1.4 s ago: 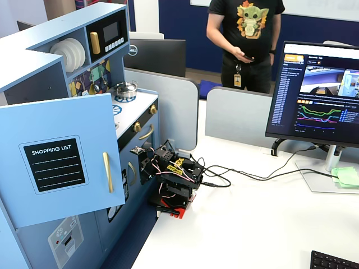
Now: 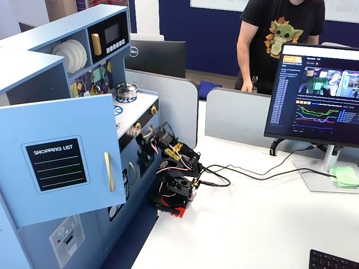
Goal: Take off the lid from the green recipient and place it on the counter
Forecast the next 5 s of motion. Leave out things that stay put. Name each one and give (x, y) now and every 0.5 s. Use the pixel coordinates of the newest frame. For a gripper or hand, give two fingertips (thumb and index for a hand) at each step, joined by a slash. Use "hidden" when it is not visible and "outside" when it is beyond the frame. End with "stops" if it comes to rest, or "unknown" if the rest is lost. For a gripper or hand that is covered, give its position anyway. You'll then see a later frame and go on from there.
green lid: hidden hidden hidden hidden hidden hidden (107, 86) (116, 104) (116, 111) stops
black gripper: (143, 165)/(141, 166) (124, 129)/(120, 138) (108, 111)/(104, 121) (102, 110)/(98, 119) (101, 114)/(98, 120) (101, 106)/(100, 109) (115, 88)/(113, 90) (123, 104)/(121, 106) (126, 108)/(119, 113) (124, 110)/(120, 112) (138, 150)/(135, 152)
hand on the left: (250, 91)/(246, 95) (247, 90)/(243, 94) (244, 85)/(240, 90) (248, 78)/(245, 84) (256, 70)/(253, 76) (259, 61)/(256, 66) (258, 56)/(255, 61) (258, 61)/(255, 66) (260, 61)/(257, 67) stops

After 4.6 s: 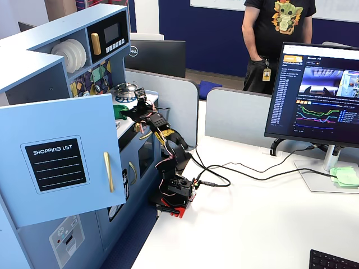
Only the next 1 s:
black gripper: (124, 110)/(120, 112) (141, 160)/(139, 162) (145, 187)/(142, 188)

